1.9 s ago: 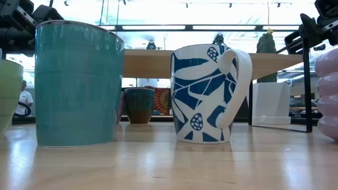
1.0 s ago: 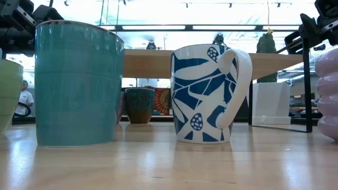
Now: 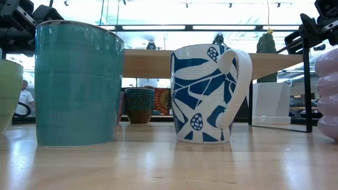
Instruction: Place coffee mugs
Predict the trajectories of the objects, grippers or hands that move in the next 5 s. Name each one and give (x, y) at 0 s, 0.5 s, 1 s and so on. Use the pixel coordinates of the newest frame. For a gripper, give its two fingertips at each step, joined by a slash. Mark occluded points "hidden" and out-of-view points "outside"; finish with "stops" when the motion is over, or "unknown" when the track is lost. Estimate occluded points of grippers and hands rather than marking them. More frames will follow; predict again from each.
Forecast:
robot's left gripper: (89, 44)/(88, 44) (89, 44)/(88, 44) (89, 44)/(88, 44) (90, 29)/(90, 29) (90, 26)/(90, 26) (92, 30)/(92, 30) (100, 52)/(100, 52) (93, 44)/(93, 43) (90, 41)/(90, 41) (94, 57)/(94, 57) (120, 51)/(120, 51)
robot's right gripper: (330, 0)/(299, 19) (330, 0)/(299, 19) (330, 0)/(299, 19) outside outside outside/(268, 11) (257, 6)/(254, 18) outside/(238, 8) outside/(229, 8) stops

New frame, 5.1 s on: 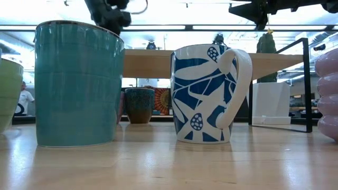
pink mug: (110, 107) (110, 107) (110, 107) (110, 107) (110, 107) (110, 107) (111, 107) (112, 107) (111, 104) (114, 92) (116, 77)
robot's left gripper: (122, 57)/(122, 57) (123, 62)/(123, 62) (113, 70)/(115, 69) (112, 85)/(114, 83) (107, 92)/(110, 90) (105, 98)/(110, 96) (105, 100)/(108, 100) (108, 100)/(108, 100) (105, 97)/(105, 97) (110, 85)/(111, 84) (114, 71)/(114, 71)
robot's right gripper: outside/(228, 11) (228, 2)/(227, 13) (225, 7)/(225, 18) stops

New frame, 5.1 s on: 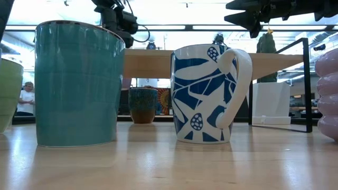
pink mug: (117, 74) (114, 61) (124, 41) (136, 35) (142, 39) stops
robot's left gripper: (115, 69)/(115, 69) (113, 63)/(113, 63) (122, 37)/(122, 37) (133, 38)/(133, 38) (138, 50)/(138, 49) (140, 52)/(142, 49) (137, 39)/(139, 34) (127, 3)/outside outside (125, 5)/outside (119, 38)/(116, 32)
robot's right gripper: (225, 8)/(223, 19) (225, 8)/(223, 19) outside/(223, 10) outside/(223, 8) outside/(223, 8) outside/(223, 8) outside/(223, 8) (216, 4)/(215, 15) (190, 7)/(191, 16) (179, 4)/(180, 13) outside/(176, 9)

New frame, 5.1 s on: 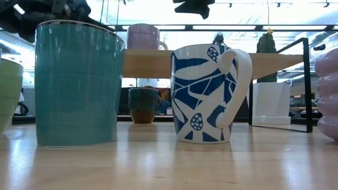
robot's left gripper: (117, 40)/(115, 35) (113, 47)/(110, 42) (111, 58)/(108, 53) (109, 64)/(106, 59) (111, 65)/(109, 61) (111, 65)/(109, 61) (107, 67)/(106, 62) (101, 58)/(100, 55) (106, 50)/(105, 47) (108, 39)/(106, 36) (109, 46)/(108, 42)
robot's right gripper: (173, 1)/(175, 10) (164, 1)/(166, 10) (143, 3)/(146, 10) outside/(144, 8) outside/(140, 5) (139, 5)/(141, 13) (146, 9)/(147, 15) (166, 23)/(166, 27) (171, 29)/(173, 33) (173, 38)/(175, 41) (168, 37)/(172, 42)

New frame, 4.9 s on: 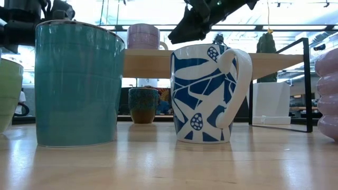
pink mug: (144, 40) (144, 40) (144, 40) (144, 40) (144, 40) (144, 40) (144, 40) (146, 40) (146, 40) (147, 40) (151, 41)
robot's left gripper: (109, 45)/(108, 42) (113, 42)/(112, 37) (120, 45)/(120, 40) (124, 47)/(122, 43) (127, 50)/(124, 45) (127, 47)/(125, 42) (130, 42)/(126, 36) (130, 41)/(125, 35) (129, 40)/(123, 33) (130, 44)/(124, 37) (135, 50)/(131, 44)
robot's right gripper: (169, 38)/(172, 42) (168, 37)/(172, 43) (167, 41)/(172, 47) (167, 43)/(170, 49) (166, 40)/(168, 46) (165, 34)/(166, 42) (158, 41)/(159, 48) (159, 42)/(160, 49) (165, 40)/(164, 47) (174, 41)/(173, 49) (177, 37)/(176, 46)

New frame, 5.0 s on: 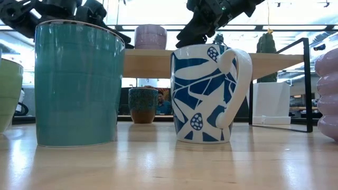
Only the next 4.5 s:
robot's left gripper: (135, 50)/(131, 44) (135, 50)/(131, 42) (128, 53)/(127, 47) (131, 46)/(131, 39) (129, 53)/(129, 47) (129, 50)/(128, 44) (130, 59)/(129, 54) (134, 53)/(132, 46) (140, 62)/(137, 55) (144, 60)/(142, 54)
robot's right gripper: (177, 37)/(176, 46) (174, 38)/(173, 46) (172, 41)/(173, 48) (172, 40)/(173, 48) (176, 34)/(176, 42) (176, 37)/(176, 46) (172, 42)/(173, 49) (169, 38)/(170, 49) (163, 47)/(165, 56) (161, 43)/(163, 53)

